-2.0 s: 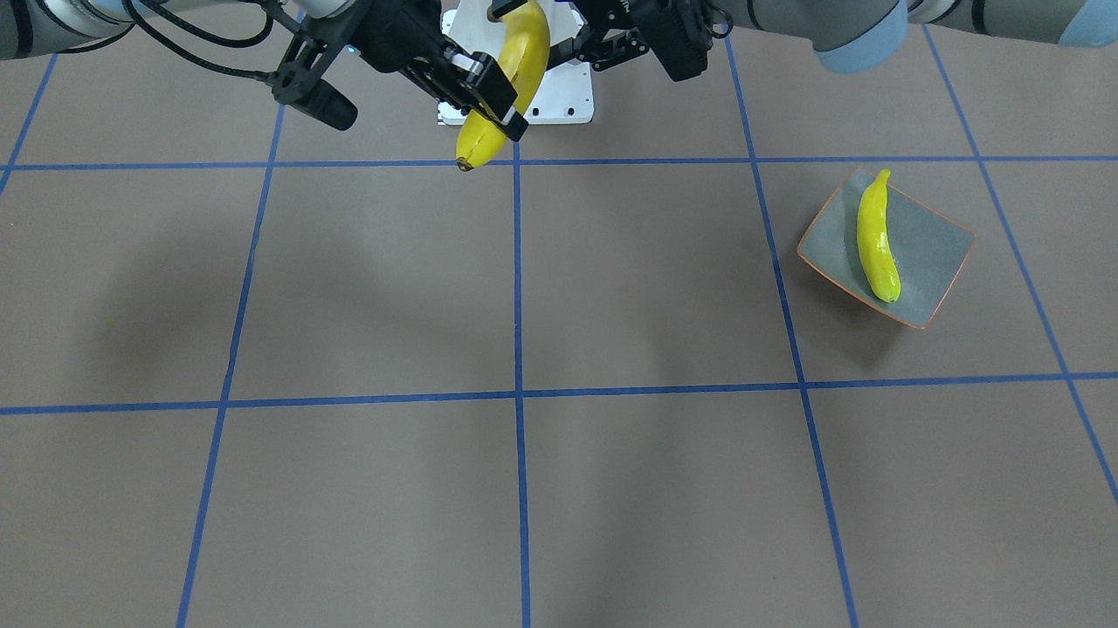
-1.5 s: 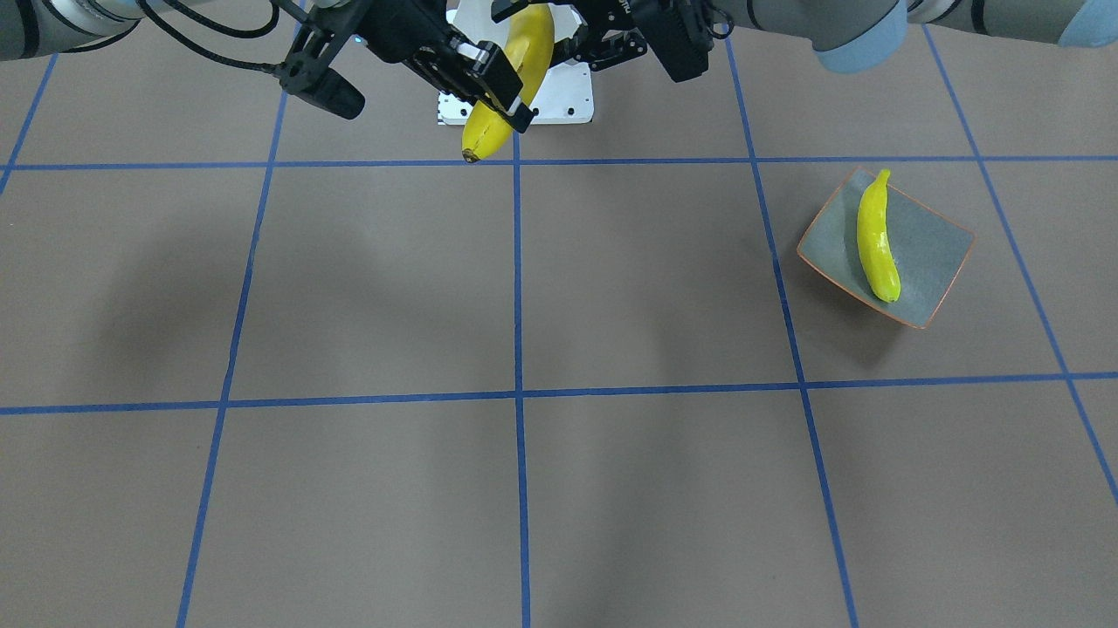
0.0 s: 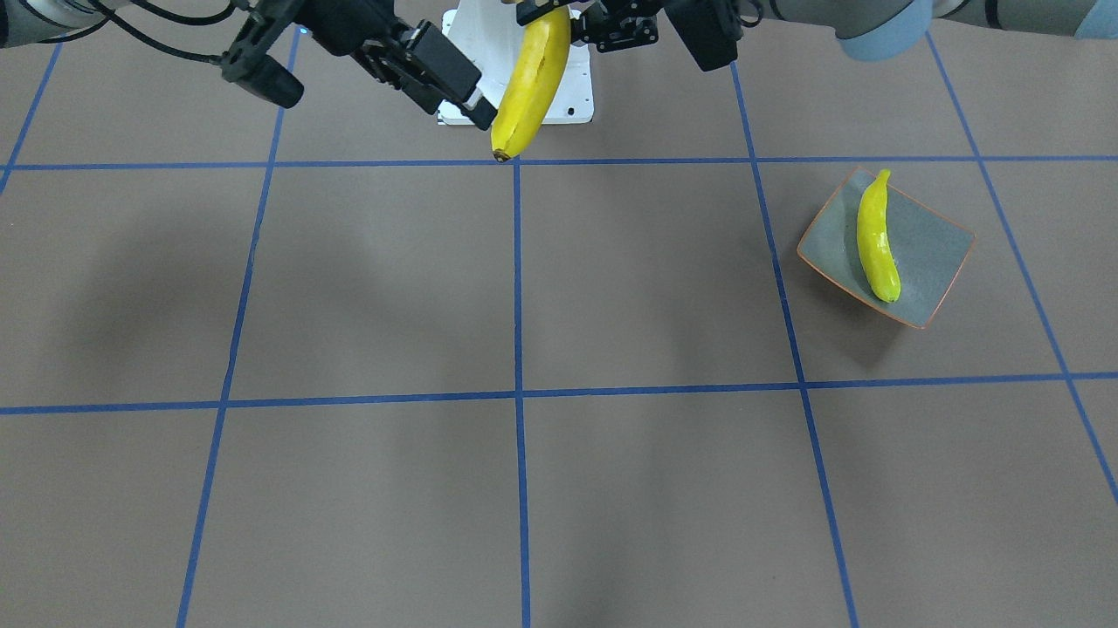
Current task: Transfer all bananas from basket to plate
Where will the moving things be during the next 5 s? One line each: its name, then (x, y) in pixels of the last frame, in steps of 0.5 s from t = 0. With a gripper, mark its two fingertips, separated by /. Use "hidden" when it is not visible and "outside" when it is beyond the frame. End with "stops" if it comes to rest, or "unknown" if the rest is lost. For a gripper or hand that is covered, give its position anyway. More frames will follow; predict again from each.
yellow banana: (535, 77) (614, 96) (741, 129) (895, 170) (946, 201) (950, 220) (942, 227) (935, 233) (933, 238) (923, 241) (911, 242)
robot's left gripper: (544, 46)/(521, 21) (672, 88)/(655, 70) (822, 122)/(811, 112) (911, 151)/(901, 145) (941, 193)/(928, 189) (941, 202)/(927, 198) (936, 205)/(922, 201) (929, 212)/(915, 207) (927, 219)/(912, 214) (922, 220)/(908, 214) (922, 221)/(899, 213)
robot's right gripper: (490, 123)/(440, 110) (375, 197)/(337, 174) (312, 259)/(277, 228) (274, 283)/(239, 250) stops

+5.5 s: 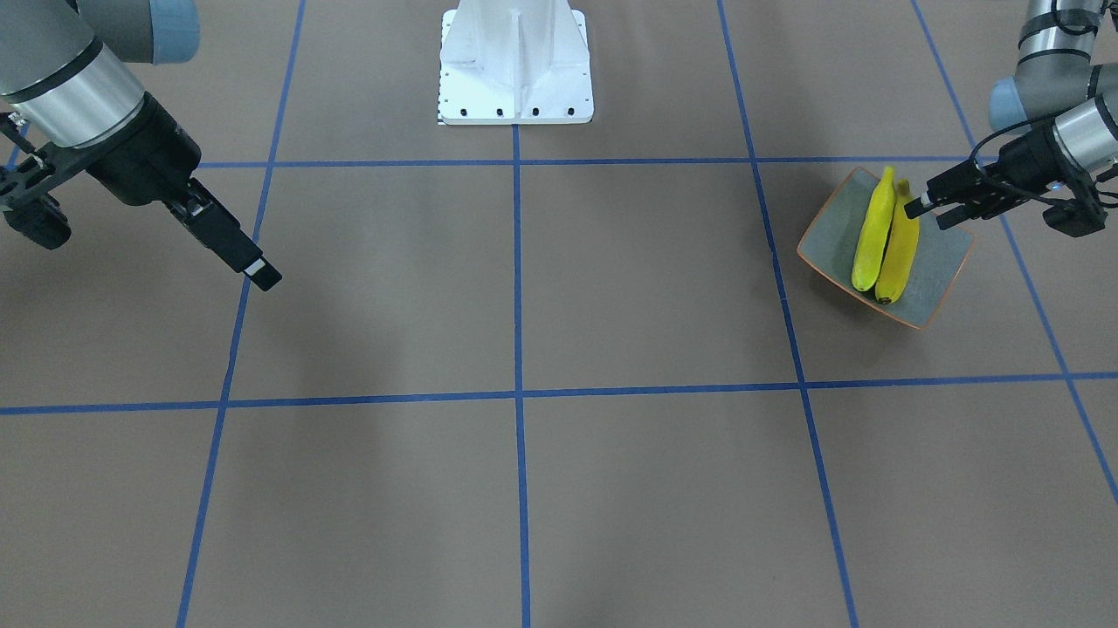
robot's left gripper: (937, 225)/(906, 214) (974, 232)/(945, 221) (1056, 274)/(1012, 263) outside/(1064, 272) outside/(1066, 263) outside/(1064, 252) outside/(1063, 247) outside/(1063, 245) outside/(1063, 243) outside/(1062, 233) outside/(1062, 229)
robot's right gripper: (274, 284)/(242, 250) (261, 290)/(229, 256) (172, 313)/(127, 287) (28, 313)/outside outside outside outside outside outside outside outside

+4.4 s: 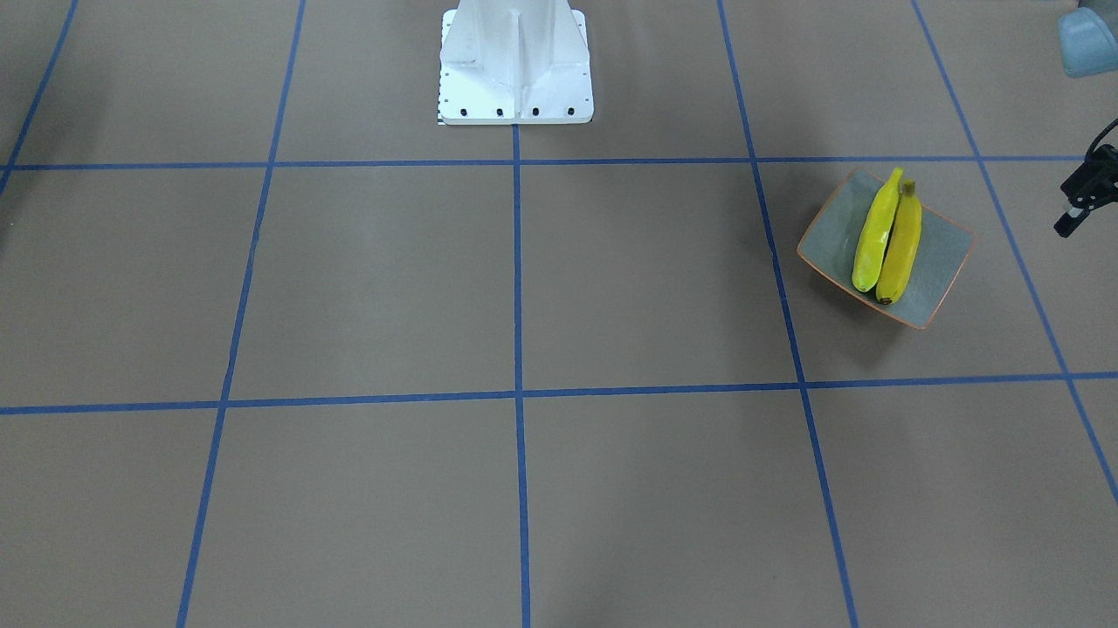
robot's left gripper: outside/(1062, 235) outside/(1062, 230) outside/(1062, 228) outside/(1060, 226) outside/(1060, 226) outside/(1059, 225) outside/(1059, 224) (1104, 232)/(1043, 219) (1074, 238)/(1022, 226) (1015, 251)/(970, 241) (937, 259)/(889, 250)
robot's right gripper: outside outside outside outside outside outside outside outside outside outside (106, 248)/(59, 246)

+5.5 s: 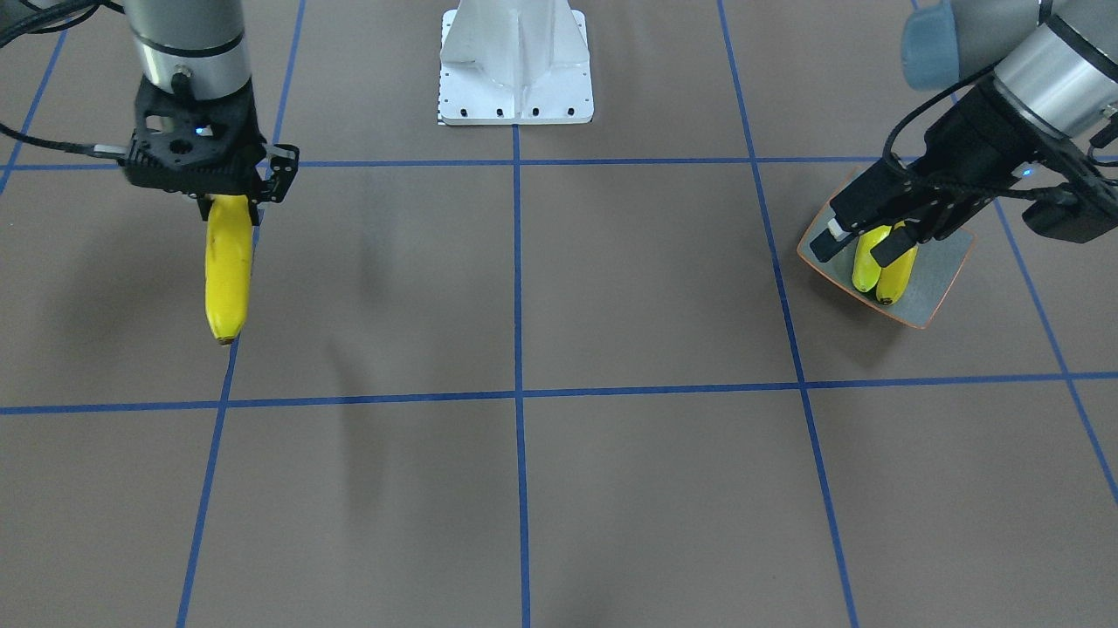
yellow banana: (227, 262) (318, 240) (408, 218) (499, 196) (527, 184) (548, 175) (557, 172) (566, 169) (571, 166) stops
robot's left gripper: (873, 262)/(817, 256) (815, 249)/(756, 242) (753, 223)/(697, 215) (686, 209)/(631, 193) (639, 199)/(581, 176) (620, 189)/(562, 165) (604, 181)/(547, 159) (591, 178)/(536, 157) (579, 177)/(530, 159) stops
robot's right gripper: (256, 220)/(214, 217) (354, 190)/(315, 191) (456, 175)/(422, 183) (515, 149)/(483, 161) (544, 126)/(513, 142) (566, 122)/(537, 140) (580, 119)/(551, 138) (587, 110)/(558, 130) (589, 103)/(560, 124) stops

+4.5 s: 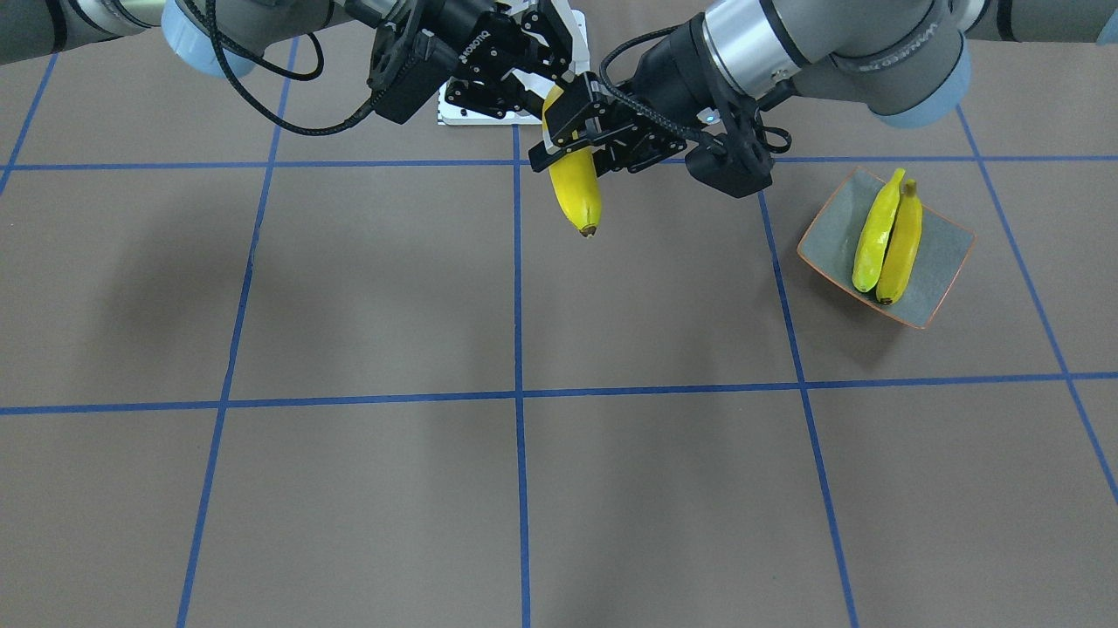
yellow banana: (571, 161) (571, 157) (572, 154) (597, 153) (684, 164) (770, 177) (833, 204) (895, 231) (932, 239) (961, 246) (972, 257)
robot's left gripper: (574, 179)/(533, 164) (571, 178)/(535, 165) (563, 174)/(538, 165) (571, 168)/(546, 160) (651, 170)/(630, 164) (761, 200)/(743, 195) (844, 234)/(822, 231) (890, 251)/(864, 252) (938, 246)/(908, 249) (972, 262)/(941, 266) (977, 275)/(947, 280)
robot's right gripper: (589, 97)/(561, 119) (588, 95)/(560, 117) (592, 88)/(559, 114) (583, 58)/(524, 110) (505, 89)/(452, 133) (409, 168)/(359, 194) (339, 228)/(289, 245) (316, 245)/(265, 259) (307, 253)/(256, 265) stops

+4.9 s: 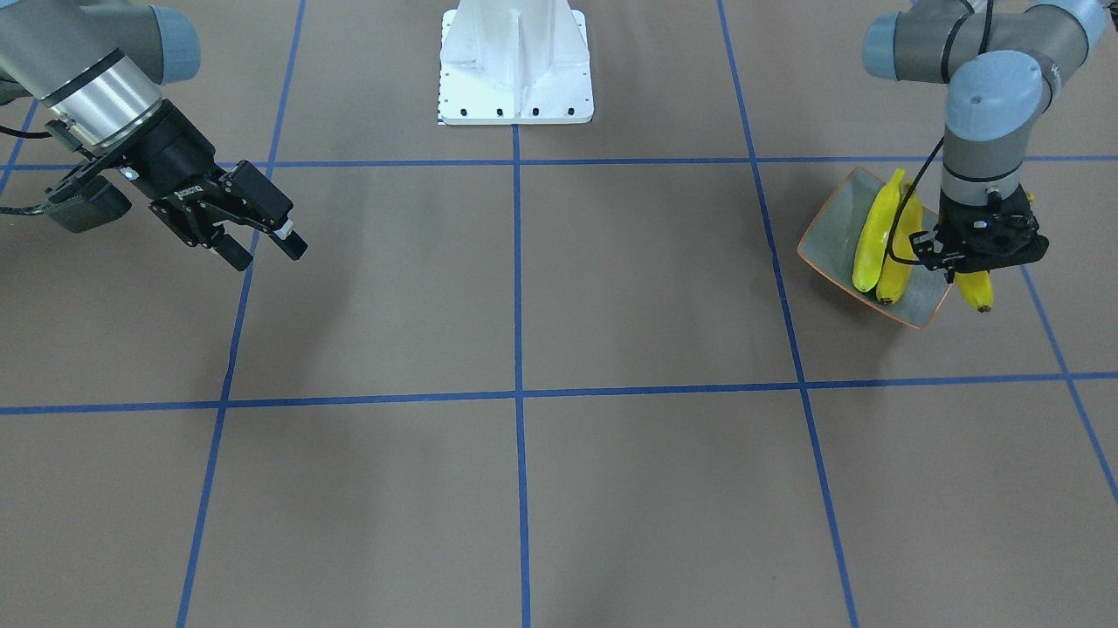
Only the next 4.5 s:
yellow banana: (975, 256) (960, 259) (945, 262) (936, 262) stops
robot's left gripper: (982, 274)/(951, 279) (952, 277)/(923, 282) (952, 275)/(922, 280) (969, 270)/(904, 279) (969, 258)/(895, 267) (947, 245)/(870, 249) (942, 223)/(864, 223) stops
robot's right gripper: (302, 257)/(252, 268) (302, 257)/(252, 268) (303, 256)/(253, 267) (305, 253)/(255, 265) (301, 252)/(251, 264) (212, 269)/(162, 276) (44, 286)/outside outside outside outside

